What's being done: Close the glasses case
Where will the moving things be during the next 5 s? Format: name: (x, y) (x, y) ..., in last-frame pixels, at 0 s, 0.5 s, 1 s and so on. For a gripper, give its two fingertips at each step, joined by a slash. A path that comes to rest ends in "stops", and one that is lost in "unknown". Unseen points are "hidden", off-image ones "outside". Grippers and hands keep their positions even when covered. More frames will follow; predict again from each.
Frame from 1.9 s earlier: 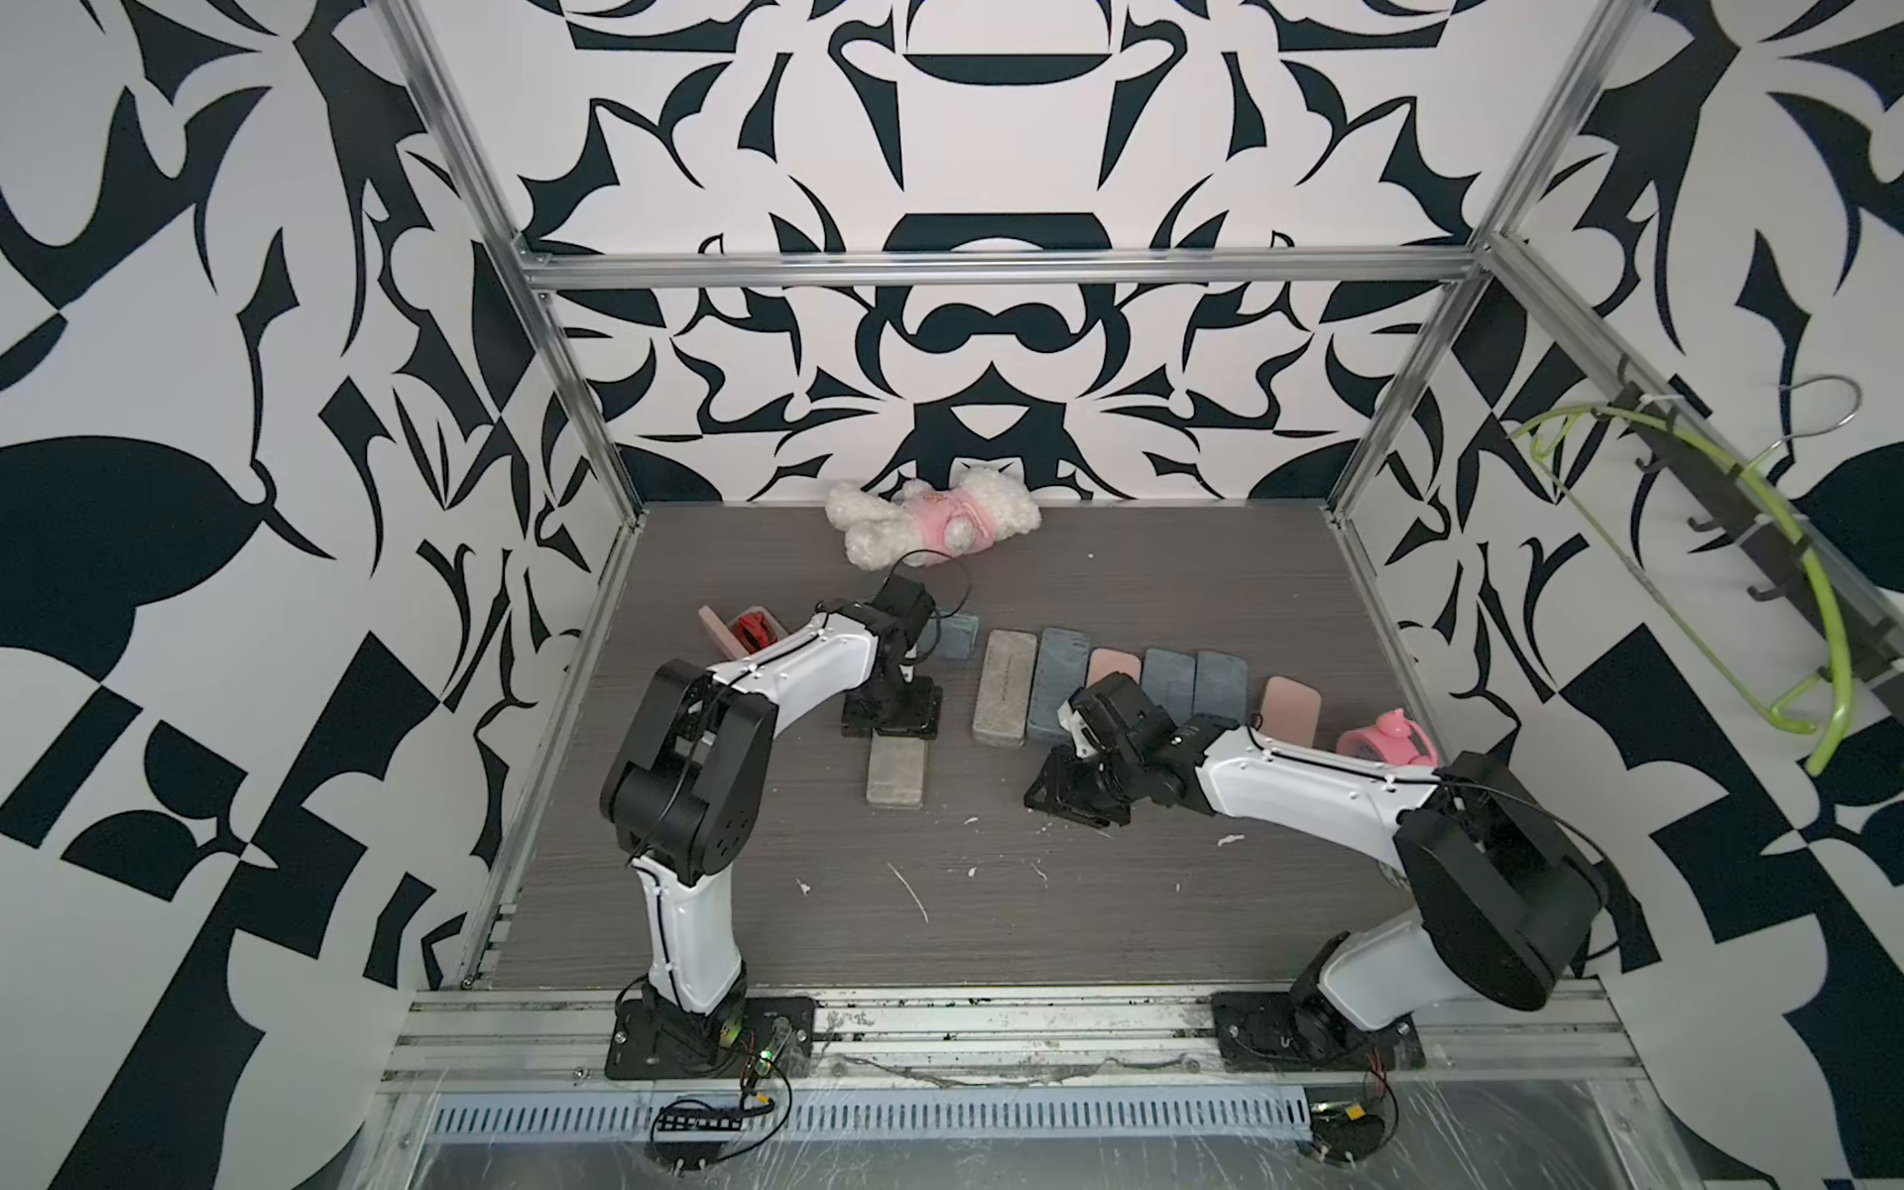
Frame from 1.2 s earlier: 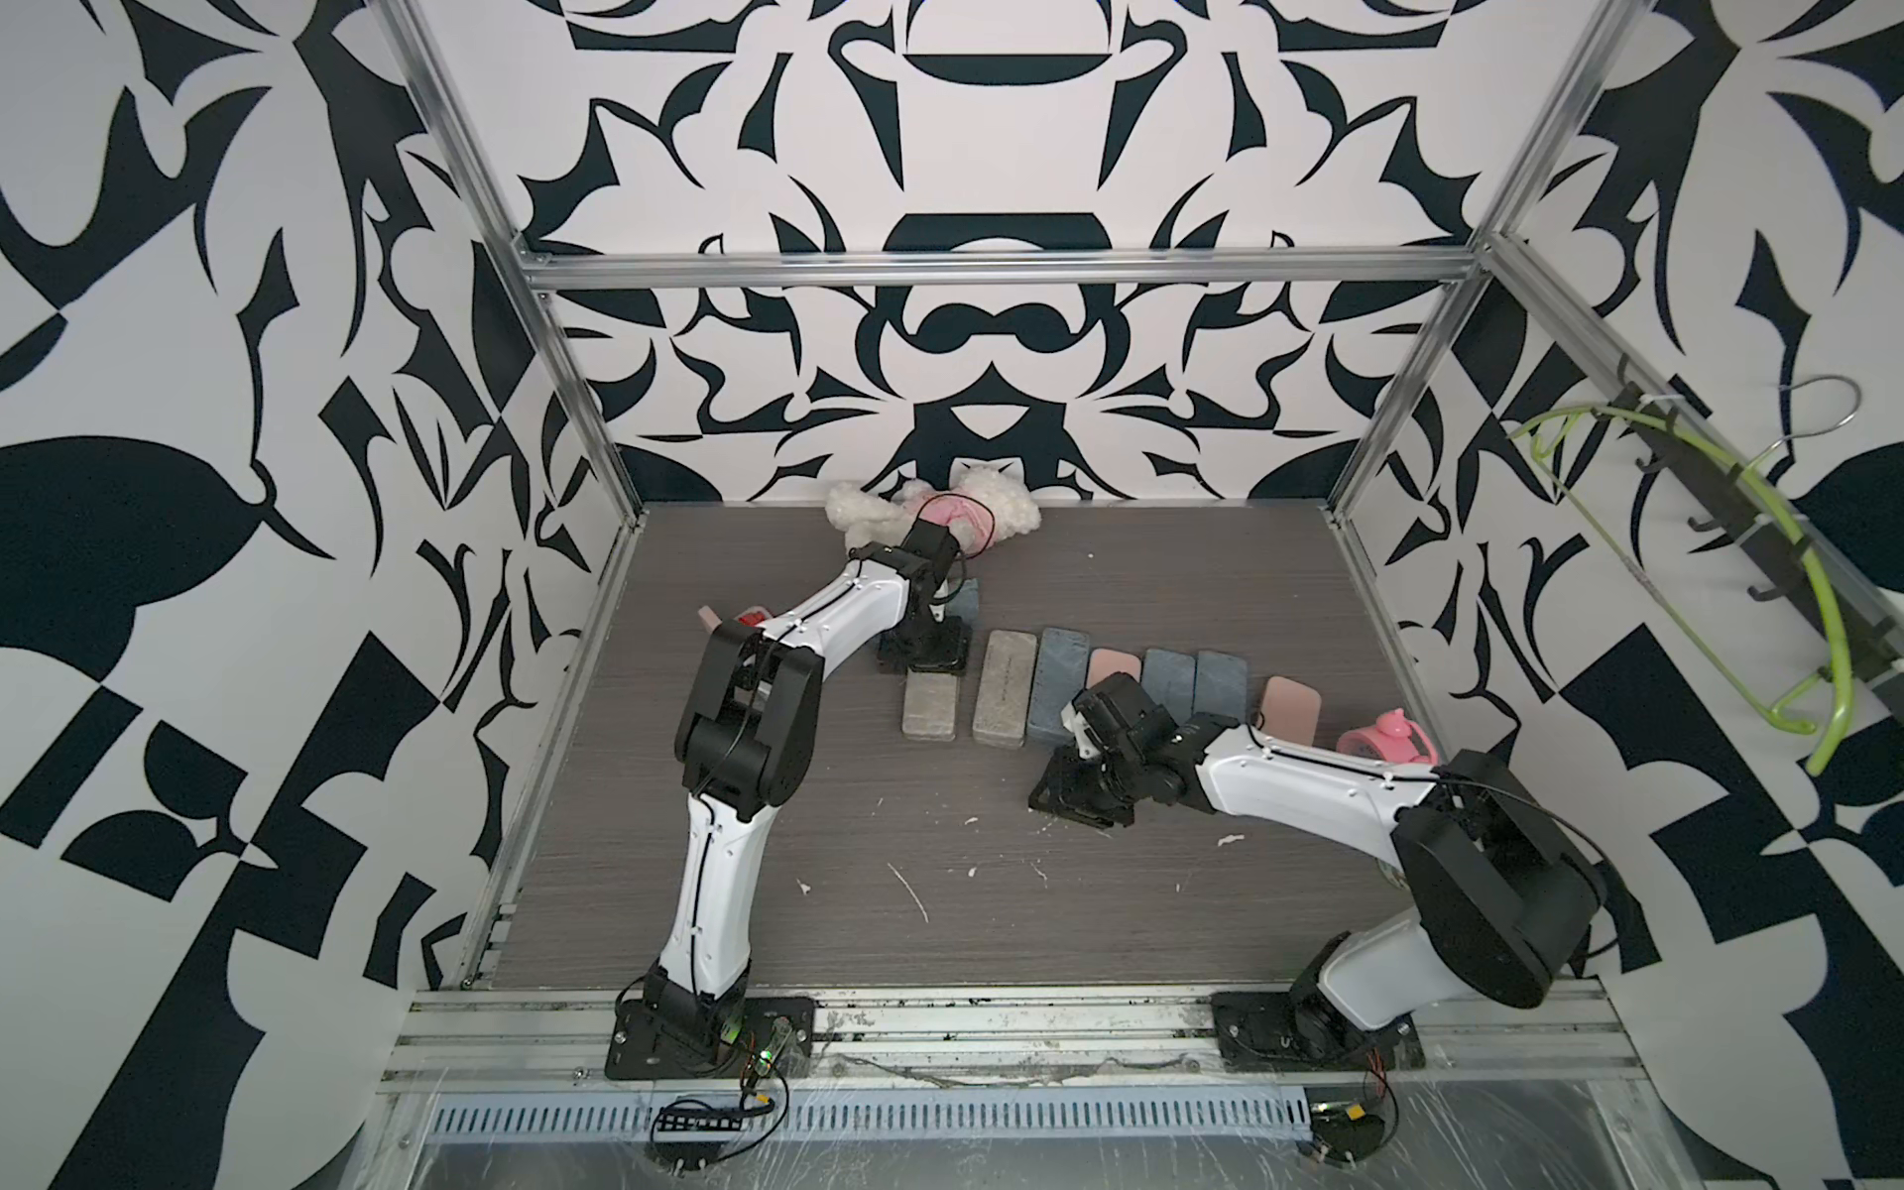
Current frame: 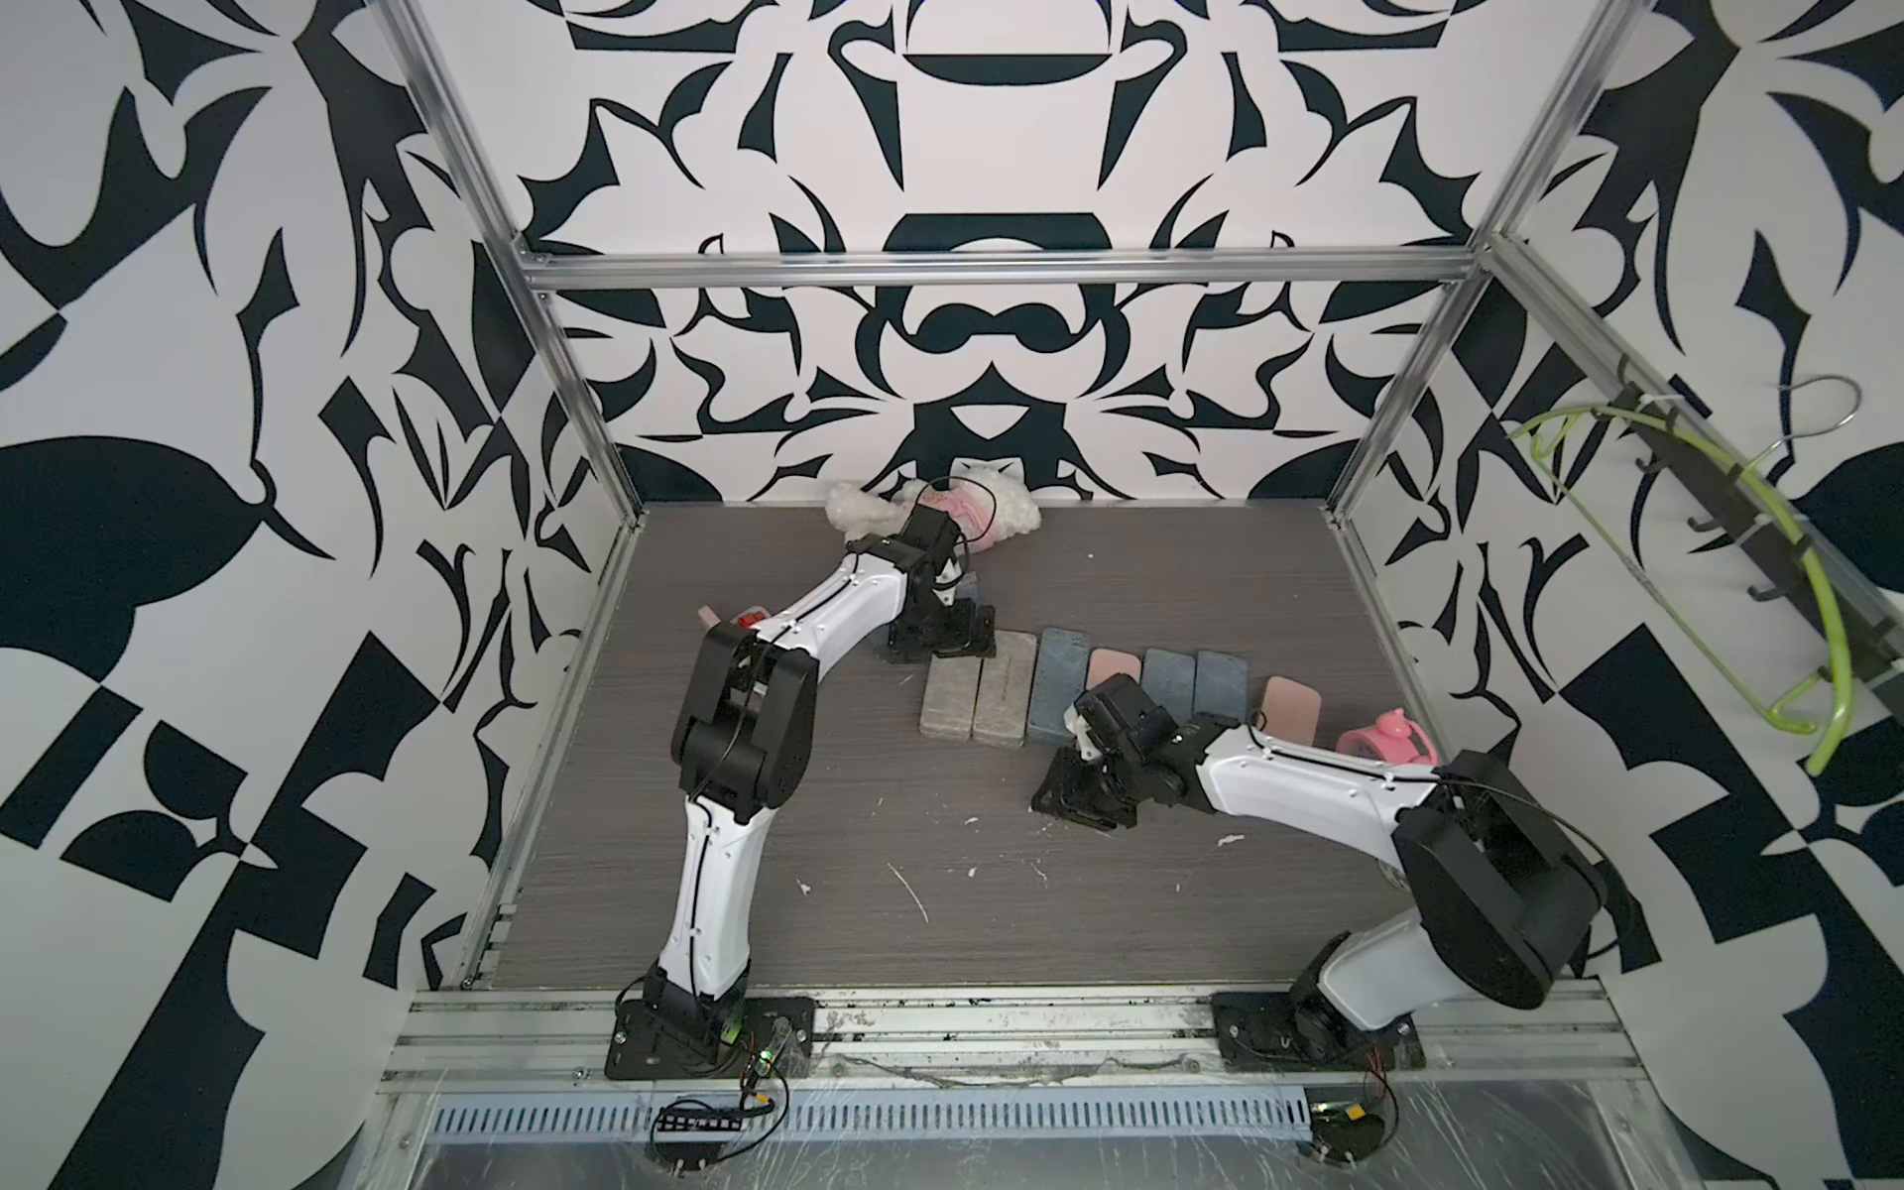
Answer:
pink case with red glasses: (756, 649) (765, 657) (765, 657) (765, 657) (767, 657) (778, 659) (797, 663) (812, 696) (833, 741) (854, 779) (856, 793)
left gripper: (913, 652)/(988, 652) (884, 586)/(895, 613) (788, 599)/(804, 628) (742, 613)/(759, 645) (743, 625)/(757, 663) (759, 634)/(769, 677) (769, 641)/(773, 688) (788, 666)/(788, 717) (812, 711)/(806, 771) (842, 744)/(833, 803) (847, 754)/(839, 811)
right gripper: (1035, 803)/(1080, 824) (1026, 800)/(1068, 818) (988, 781)/(1023, 803) (967, 771)/(998, 794) (950, 753)/(978, 775) (936, 733)/(963, 756) (934, 737)/(961, 758) (913, 735)/(940, 756) (878, 756)/(901, 776) (875, 765)/(895, 788) (880, 776)/(898, 800)

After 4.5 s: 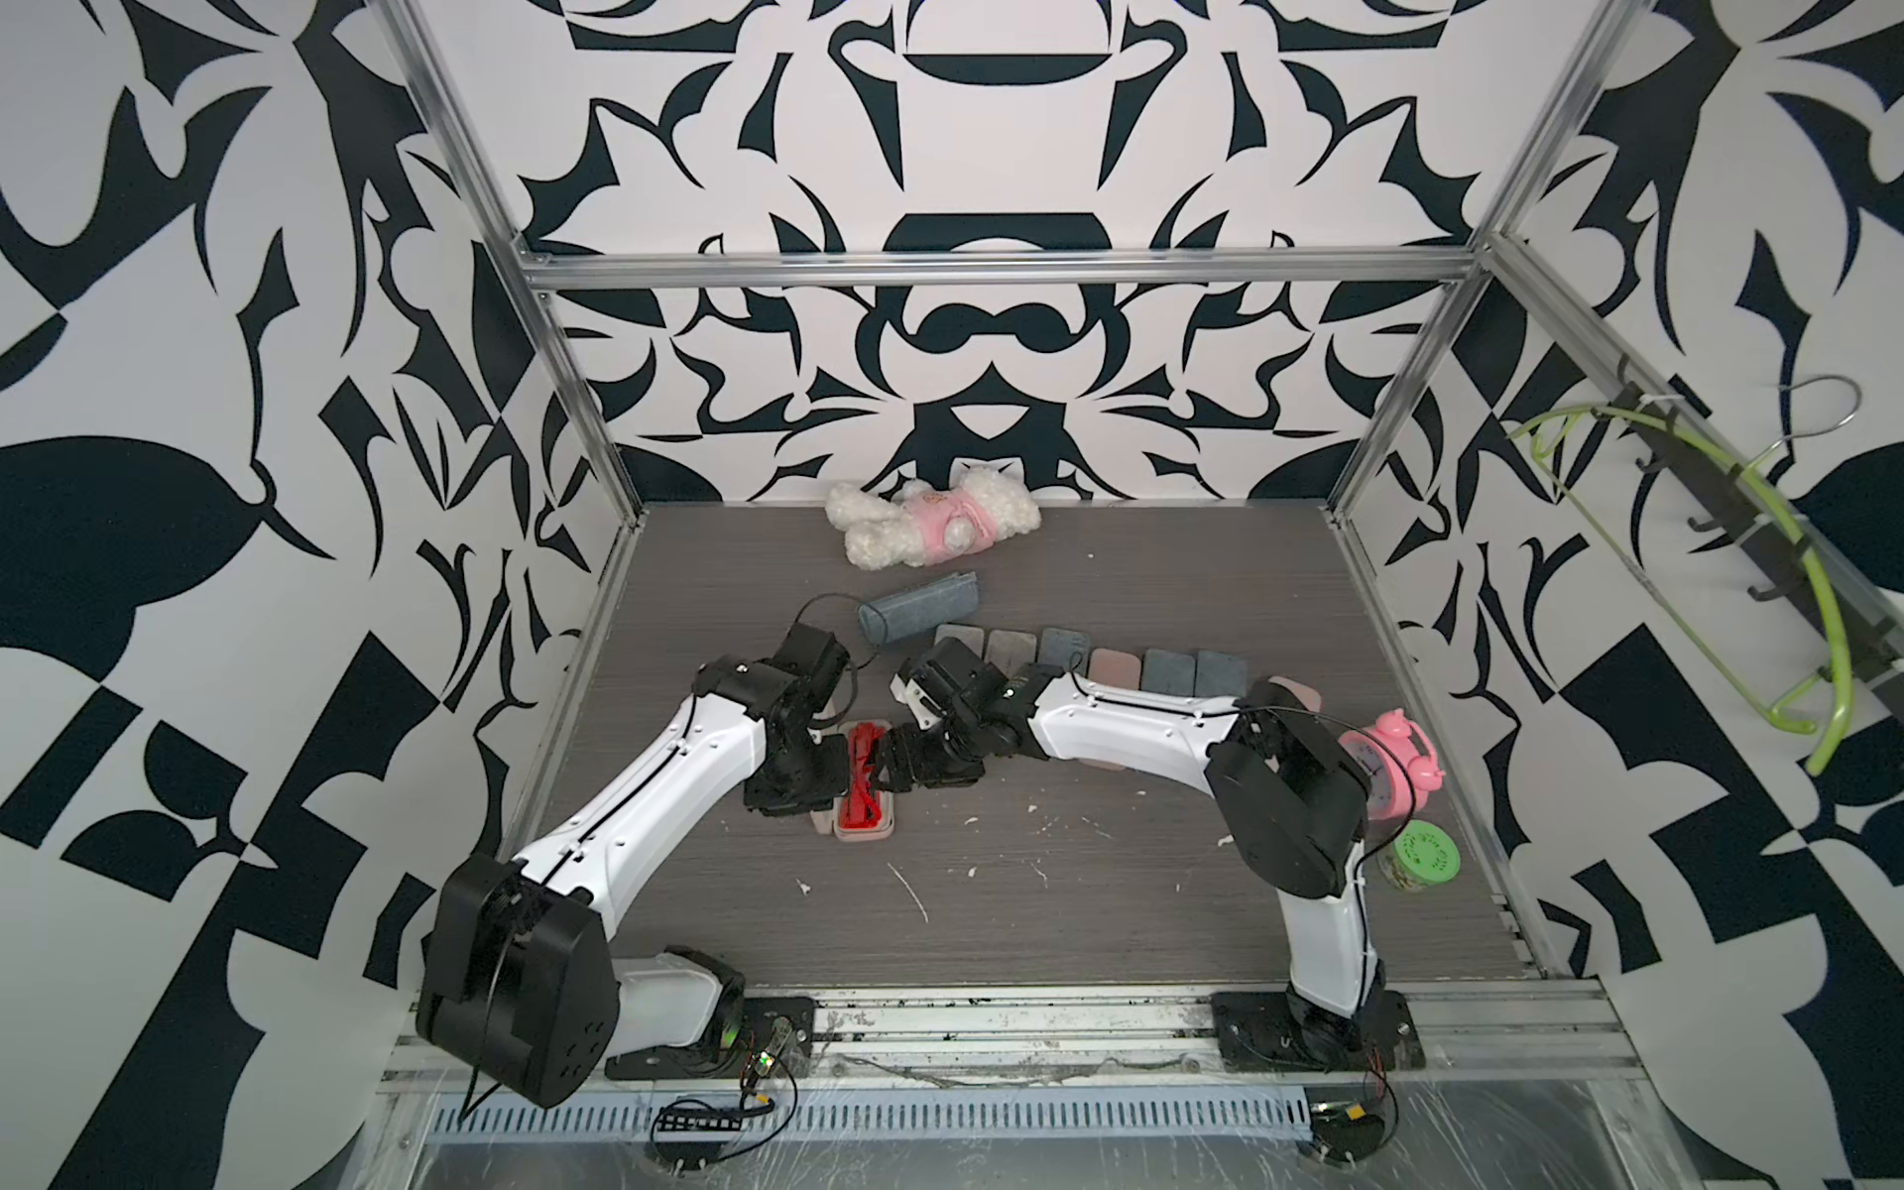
left gripper: (842, 744)/(833, 803) (847, 754)/(839, 811) (852, 764)/(845, 818) (839, 756)/(843, 803) (815, 744)/(834, 782) (803, 756)/(826, 796) (801, 758)/(821, 800) (802, 757)/(823, 800) (805, 756)/(826, 800) stops

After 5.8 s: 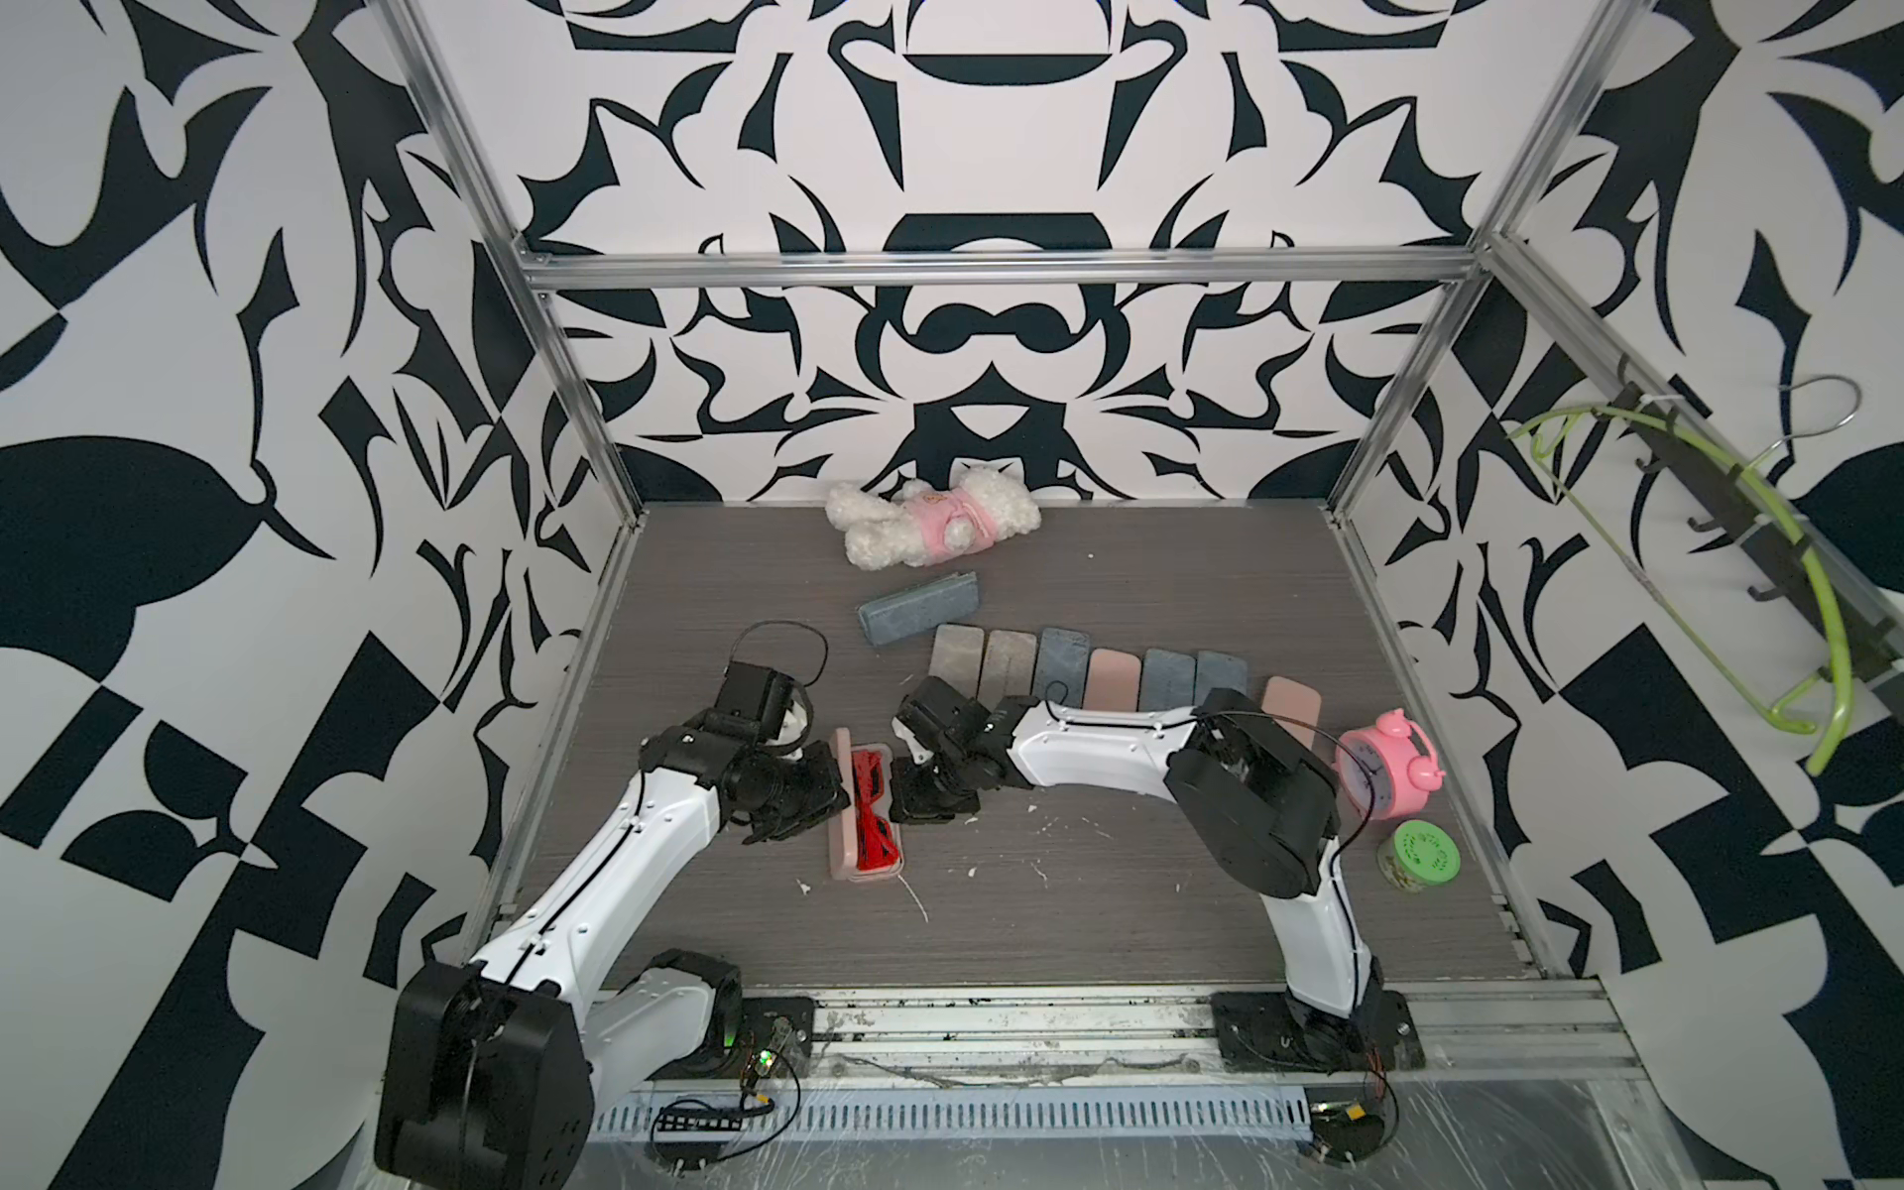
left gripper: (830, 756)/(848, 800) (834, 756)/(852, 800) (842, 756)/(860, 800) (848, 756)/(866, 800) (853, 756)/(871, 800) (859, 756)/(876, 800) (857, 758)/(873, 805) (859, 760)/(879, 806) (866, 757)/(886, 801) (875, 750)/(890, 794) (871, 736)/(890, 778)

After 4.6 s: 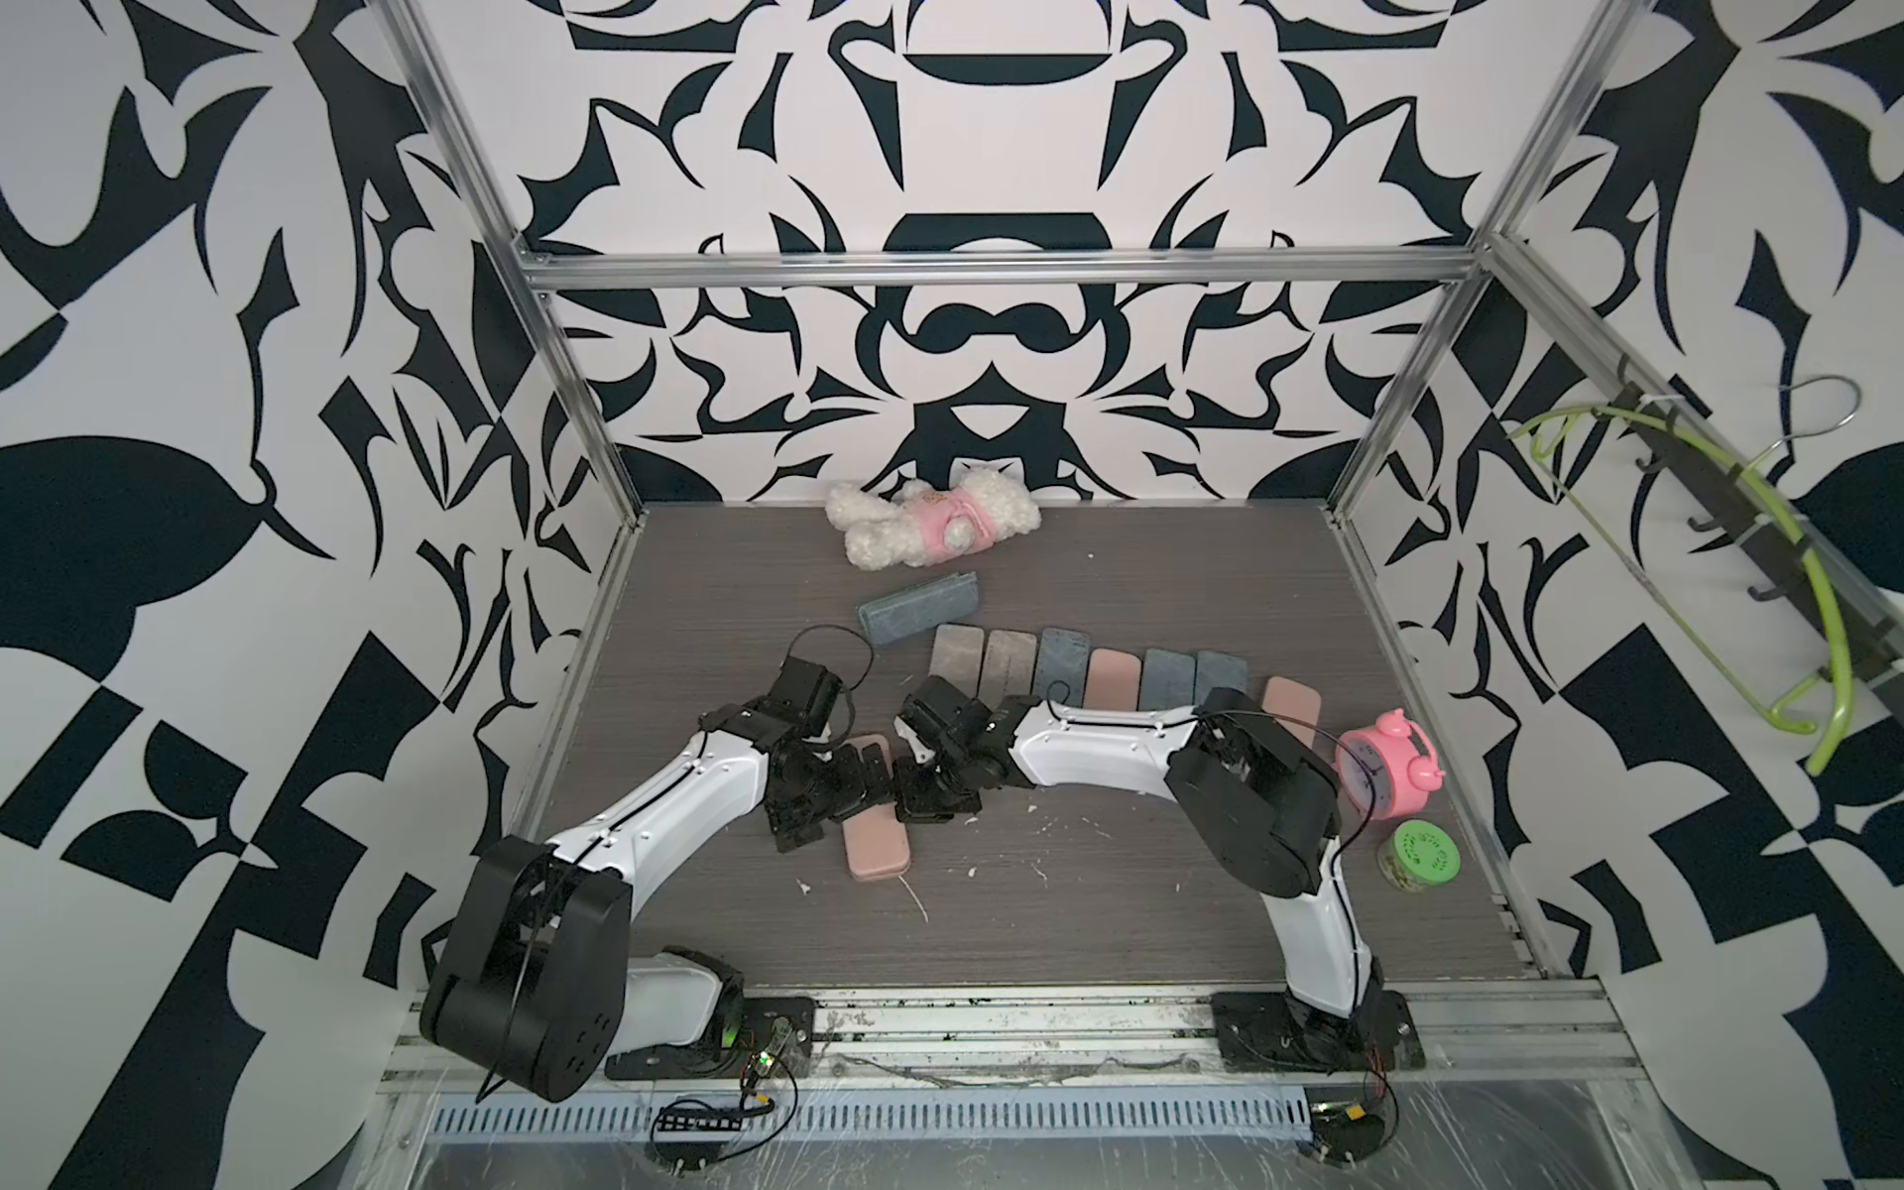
left gripper: (875, 750)/(890, 794) (871, 733)/(890, 776) (869, 726)/(890, 768) (869, 730)/(887, 774) (871, 740)/(887, 785) (872, 744)/(889, 785) (874, 744)/(890, 788) (879, 749)/(893, 793) (858, 793)/(896, 810) (821, 852)/(897, 835) (814, 839)/(894, 831)
right gripper: (895, 797)/(907, 821) (895, 797)/(907, 821) (895, 797)/(907, 821) (893, 799)/(907, 823) (887, 806)/(902, 830) (889, 806)/(904, 830) (898, 798)/(918, 819) (919, 798)/(944, 816) (929, 798)/(956, 814) (941, 797)/(968, 812) (954, 798)/(981, 814)

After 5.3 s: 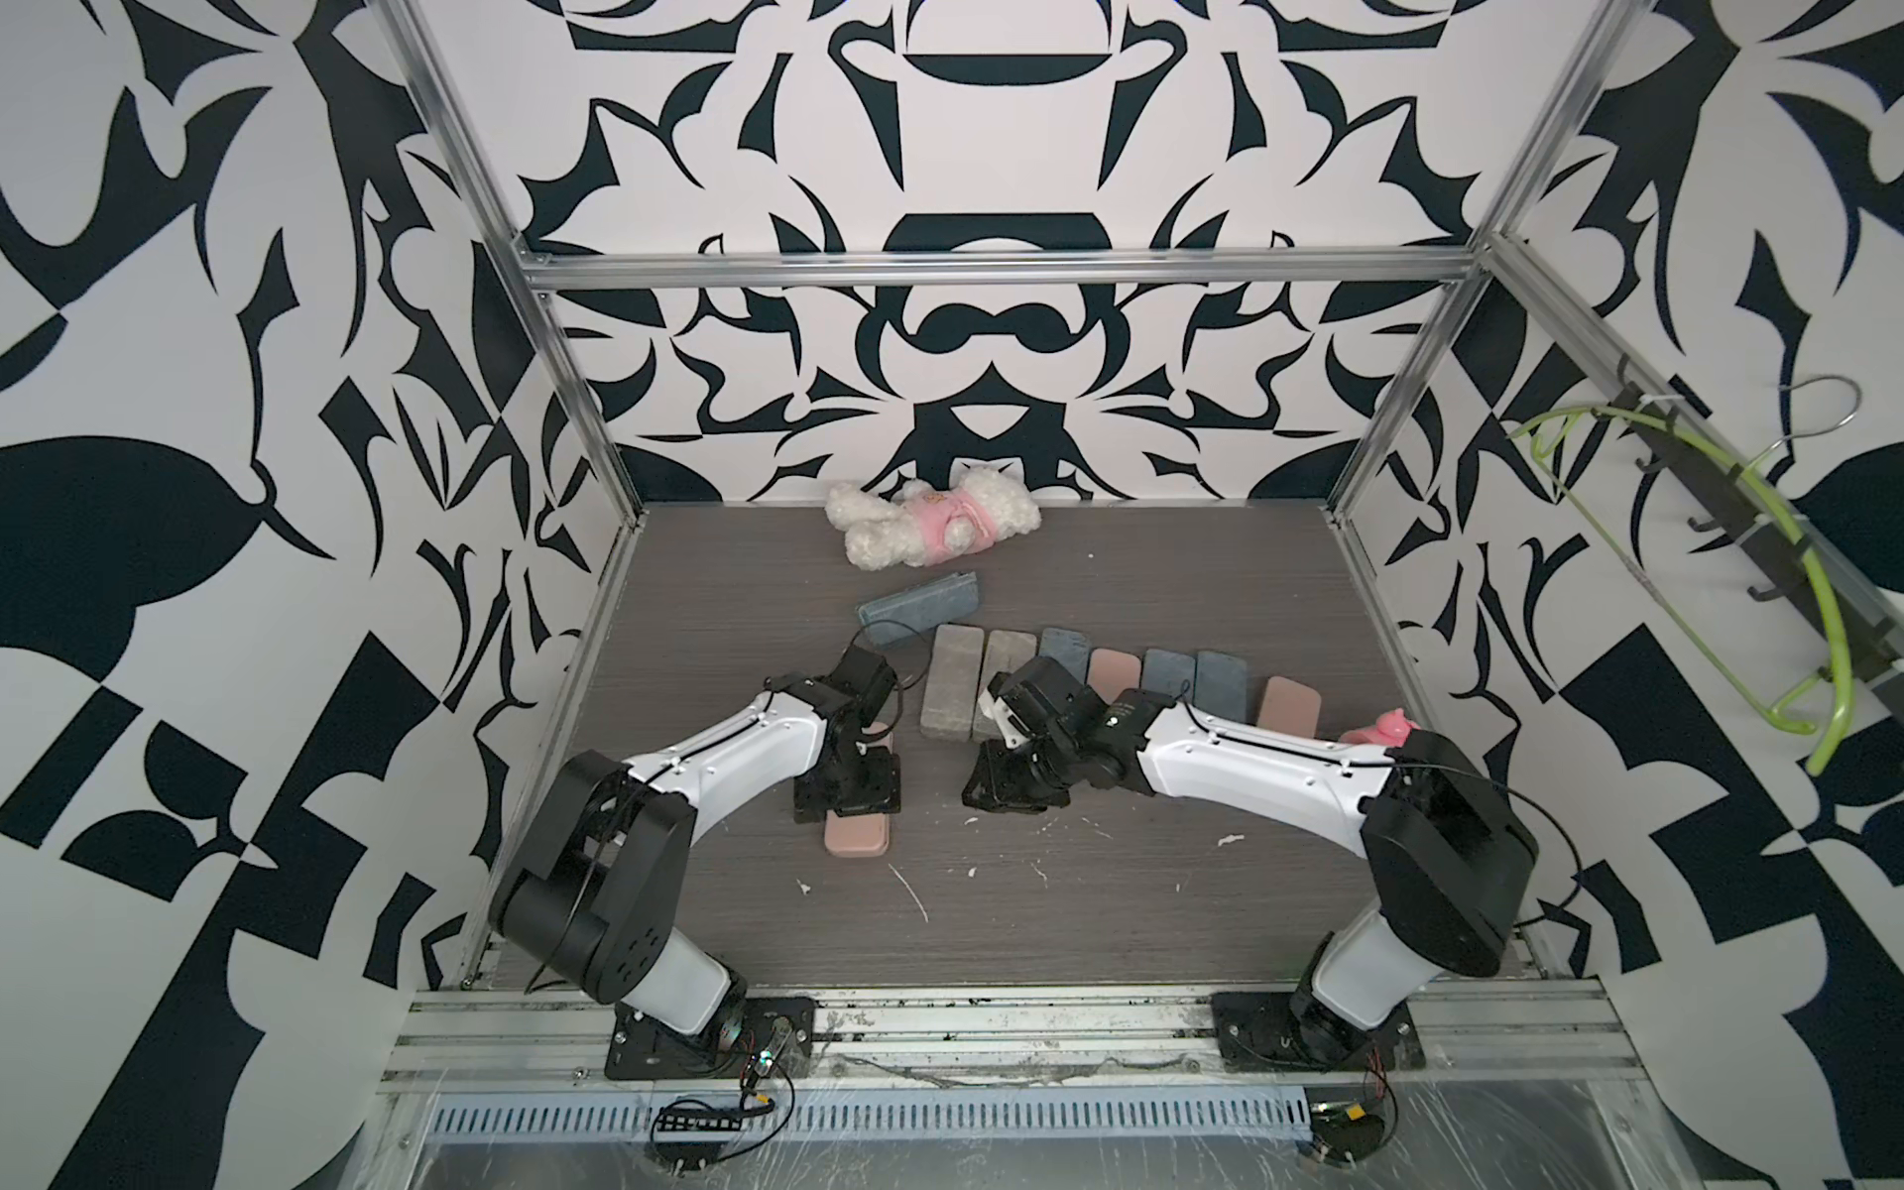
pink case with red glasses: (860, 791) (872, 719) (882, 695) stops
left gripper: (818, 812)/(895, 806) (827, 732)/(900, 731) (837, 707)/(909, 709) (845, 702)/(918, 703) (864, 682)/(924, 677) (868, 665)/(911, 666) (851, 661)/(885, 682) (834, 658)/(859, 698) stops
right gripper: (964, 794)/(991, 812) (990, 783)/(1021, 800) (995, 779)/(1029, 797) (987, 754)/(1023, 770) (985, 705)/(1021, 720) (974, 664)/(1008, 680) (947, 632)/(980, 649) (921, 600)/(951, 618) stops

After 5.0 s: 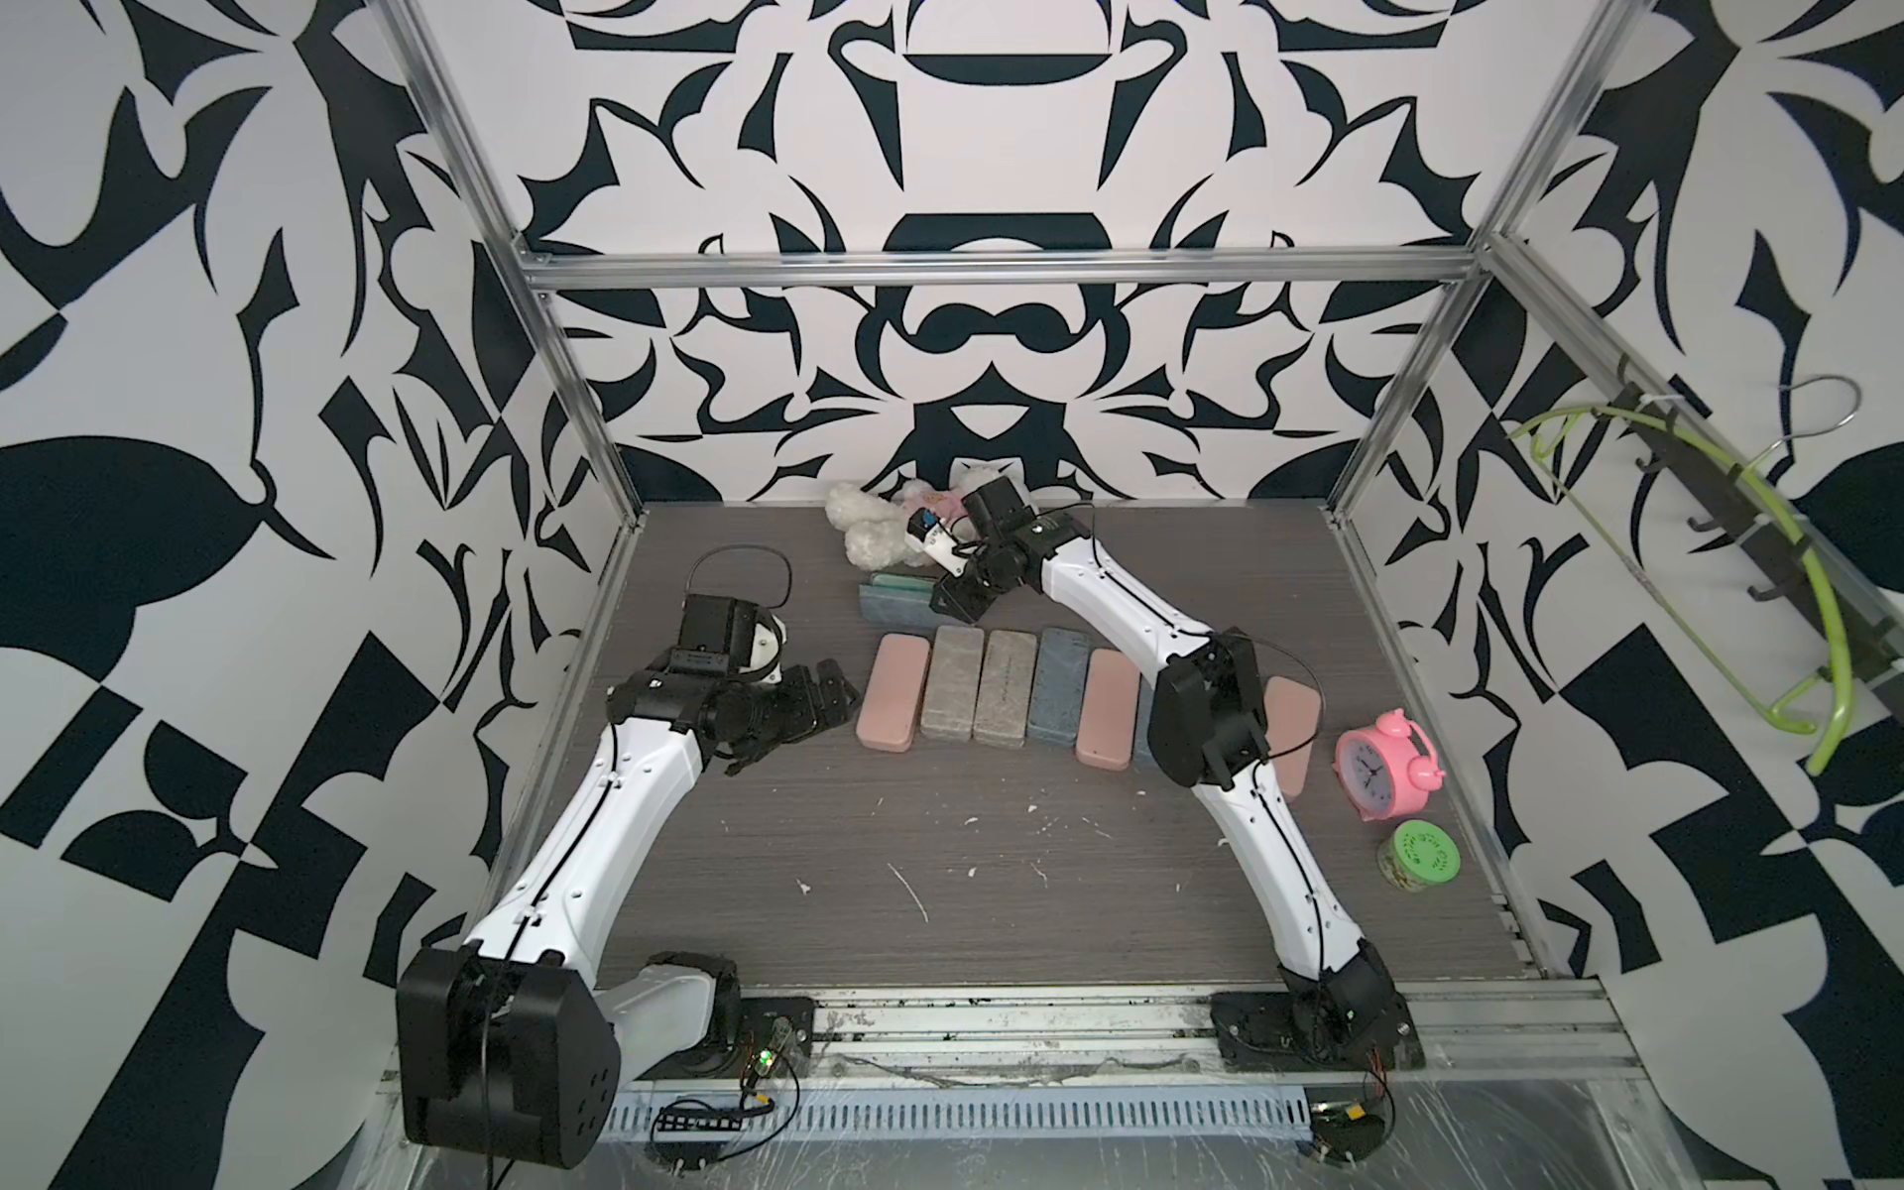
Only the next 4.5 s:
blue-grey case with teal lining: (919, 604) (924, 601) (932, 595) (949, 583) (966, 603) (983, 615) (994, 638) (1013, 757) (1013, 804) (1011, 795)
left gripper: (833, 669)/(857, 705) (835, 669)/(858, 707) (837, 669)/(861, 708) (842, 669)/(866, 708) (844, 669)/(868, 708) (845, 669)/(869, 708) (845, 669)/(871, 708) (845, 672)/(872, 710) (845, 684)/(874, 723) (852, 730)/(884, 769)
right gripper: (931, 601)/(964, 619) (931, 599)/(964, 619) (933, 595)/(965, 616) (940, 580)/(973, 604) (955, 595)/(988, 619) (973, 606)/(1006, 630) (985, 631)/(1019, 656) (973, 697)/(1006, 731) (977, 732)/(1012, 763) (955, 862)/(995, 901)

